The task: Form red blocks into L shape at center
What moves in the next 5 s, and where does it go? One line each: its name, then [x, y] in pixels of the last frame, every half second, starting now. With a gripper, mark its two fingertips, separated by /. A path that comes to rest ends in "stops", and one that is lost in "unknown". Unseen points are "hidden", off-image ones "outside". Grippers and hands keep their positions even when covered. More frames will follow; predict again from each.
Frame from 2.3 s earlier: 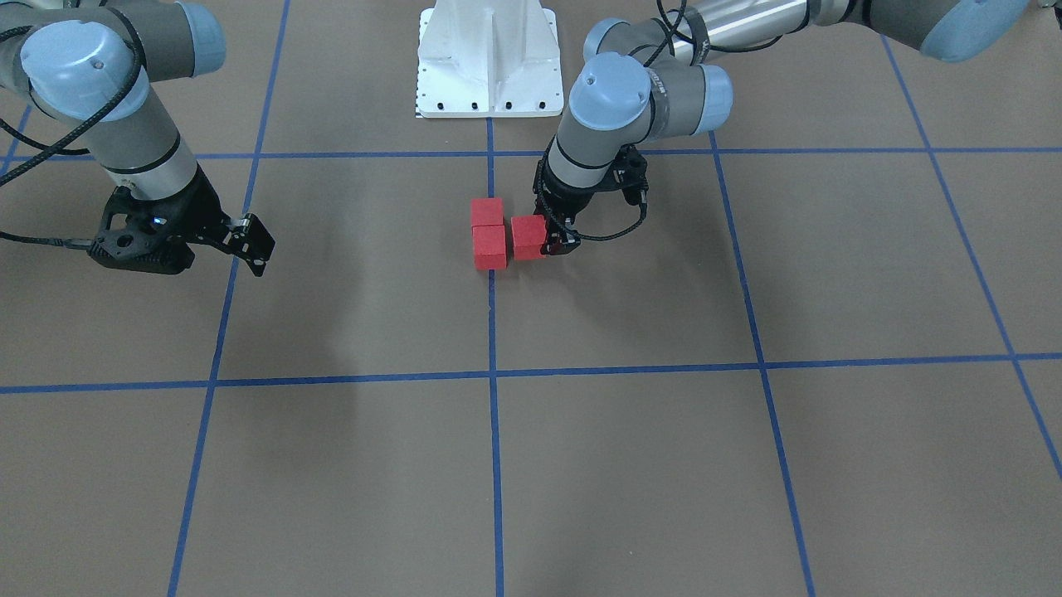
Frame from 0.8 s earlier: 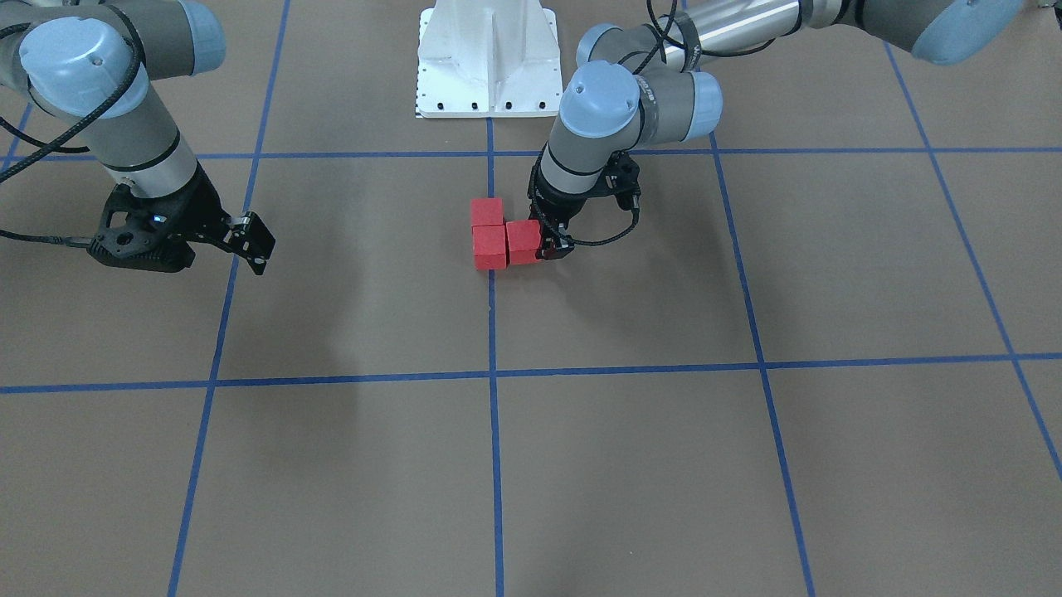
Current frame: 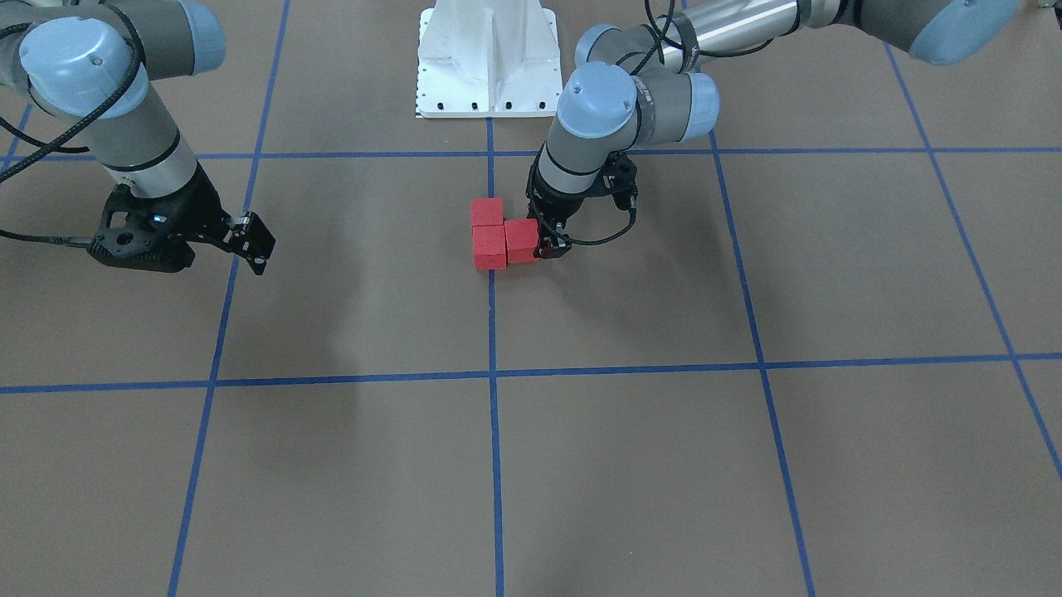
robot's left gripper: [531, 228]/[538, 257] [530, 228]/[537, 256] [531, 228]/[537, 256] [530, 229]/[537, 257] [530, 230]/[537, 258] [531, 230]/[537, 258] [528, 227]/[535, 259] [524, 216]/[535, 264] [538, 198]/[547, 247] [650, 164]/[641, 208] [801, 180]/[771, 209]
robot's right gripper: [259, 271]/[194, 264] [260, 271]/[194, 264] [259, 271]/[194, 264] [259, 271]/[194, 264] [260, 271]/[194, 264] [259, 271]/[194, 264] [260, 271]/[194, 264] [260, 271]/[194, 264] [259, 271]/[193, 265] [222, 276]/[155, 268] [95, 272]/[22, 271]

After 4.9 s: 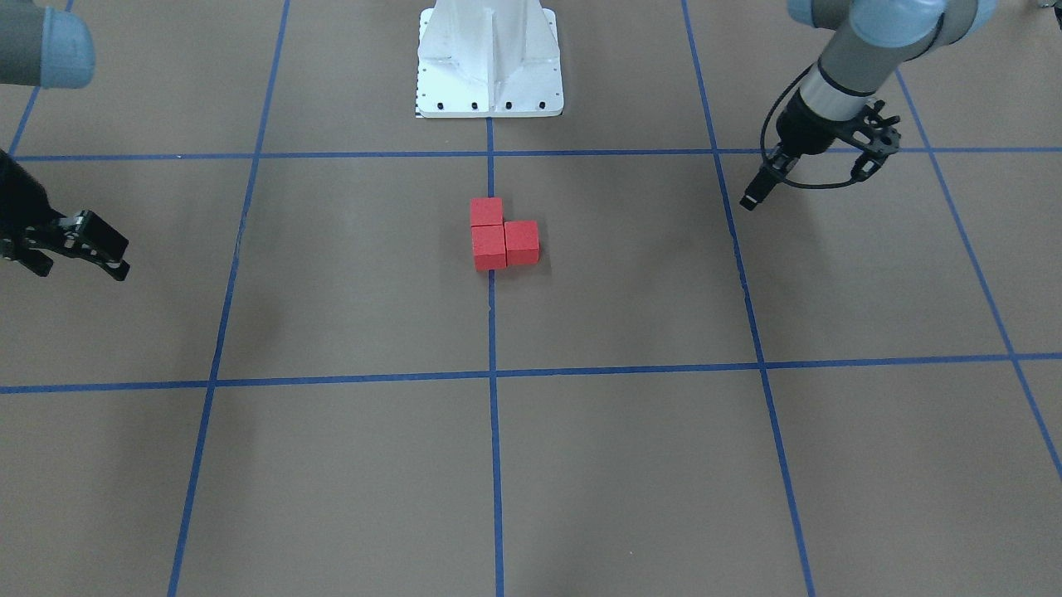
robot's left gripper: [770, 175]/[743, 207] [945, 195]/[899, 208] [1055, 204]/[1004, 205] outside/[1026, 198] outside/[1045, 195] outside/[1060, 171] outside outside outside outside outside
robot's right gripper: [124, 274]/[52, 271] outside outside outside outside outside outside outside outside outside outside

